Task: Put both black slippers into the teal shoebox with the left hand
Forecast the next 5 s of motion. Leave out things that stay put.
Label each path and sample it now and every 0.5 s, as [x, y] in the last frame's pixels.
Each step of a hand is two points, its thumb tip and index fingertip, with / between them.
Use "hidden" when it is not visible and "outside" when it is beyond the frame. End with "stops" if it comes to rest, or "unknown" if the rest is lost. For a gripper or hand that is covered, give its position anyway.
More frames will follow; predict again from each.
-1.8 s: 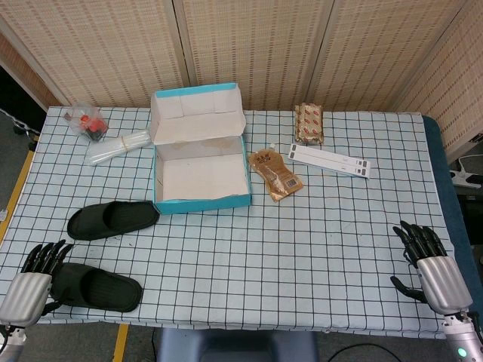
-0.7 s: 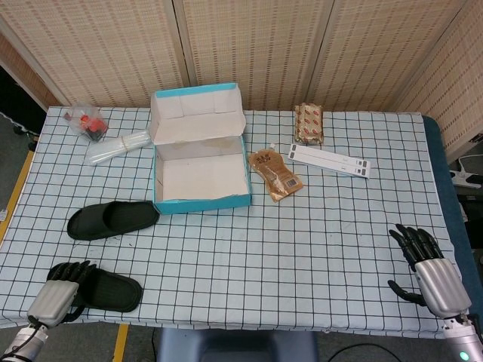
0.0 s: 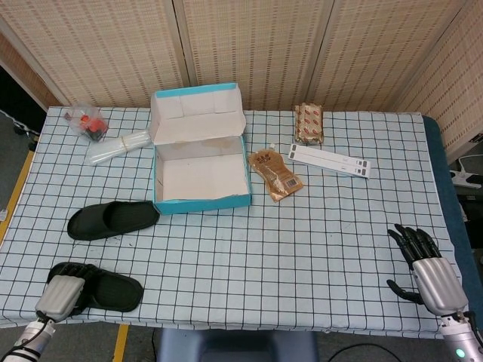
black slipper: [97, 287] [96, 283] [97, 257] [143, 202] [196, 159] [212, 152] [196, 161] [186, 171] [189, 179] [197, 179] [198, 178]
black slipper: [112, 219] [112, 219] [112, 219] [112, 219] [112, 219] [112, 219] [107, 220] [102, 220] stops
teal shoebox with open lid: [200, 151] [200, 151] [200, 151] [200, 151] [200, 151] [200, 151] [191, 150] [183, 150] [183, 153] [191, 154] [192, 154]
clear plastic bundle: [118, 147] [118, 147] [118, 147] [118, 147] [118, 147] [118, 147] [117, 148] [111, 150] [106, 153] stops
left robot hand: [86, 302]/[102, 271] [85, 300]/[97, 265] [87, 277]/[96, 241] [125, 218]/[139, 182] [175, 164]/[189, 140] [190, 156]/[206, 134] [181, 166]/[194, 143] [175, 176]/[187, 153] [178, 182]/[191, 157] [186, 181]/[203, 151] [176, 184]/[197, 149]
right robot hand: [387, 281]/[388, 230] [386, 281]/[387, 231] [384, 281]/[383, 232] [387, 276]/[387, 226] [394, 268]/[397, 219] stops

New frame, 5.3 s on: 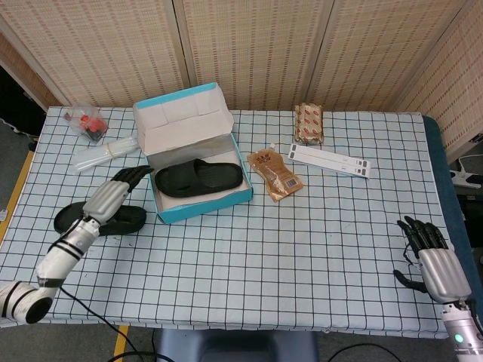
black slipper: [99, 219] [99, 219] [99, 219] [99, 219] [98, 218] [97, 214] [113, 202] [138, 186] [201, 186] [229, 195] [222, 176]
left robot hand: [134, 203]/[153, 169] [94, 238]/[98, 200] [94, 238]/[97, 201] [93, 236]/[97, 199] [92, 235]/[97, 200] [91, 231]/[97, 199] [106, 220]/[113, 187] [131, 204]/[137, 169] [183, 202]/[192, 169] [211, 204]/[222, 178] [198, 189]/[213, 158]
right robot hand: [394, 271]/[398, 221] [398, 273]/[408, 222] [397, 276]/[405, 225] [395, 277]/[401, 225] [394, 276]/[400, 225] [392, 277]/[398, 225] [390, 279]/[394, 227] [388, 281]/[390, 228] [387, 279]/[389, 228] [384, 281]/[385, 229] [384, 280]/[385, 228]

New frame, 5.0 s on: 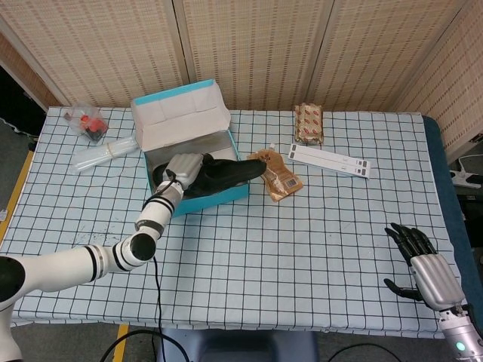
black slipper: [195, 173] [195, 173] [194, 173] [193, 174] [190, 174] [189, 175] [197, 174] [204, 173] [213, 173] [222, 173] [222, 173]
black slipper: [222, 176] [212, 173] [202, 174] [197, 179] [192, 181] [191, 183] [200, 183] [208, 183] [218, 183] [224, 181] [224, 181]
teal shoebox with open lid: [189, 150] [189, 150] [188, 150] [187, 149] [184, 150] [184, 151] [192, 150] [200, 150] [207, 151] [214, 149] [214, 149]
left robot hand: [198, 189]/[213, 158] [192, 186]/[203, 157] [189, 189]/[196, 160] [189, 194]/[194, 165] [190, 197]/[194, 170] [192, 199]/[197, 173] [197, 200]/[204, 173] [198, 200]/[206, 174] [199, 201]/[208, 170] [198, 197]/[205, 155] [192, 200]/[199, 155]

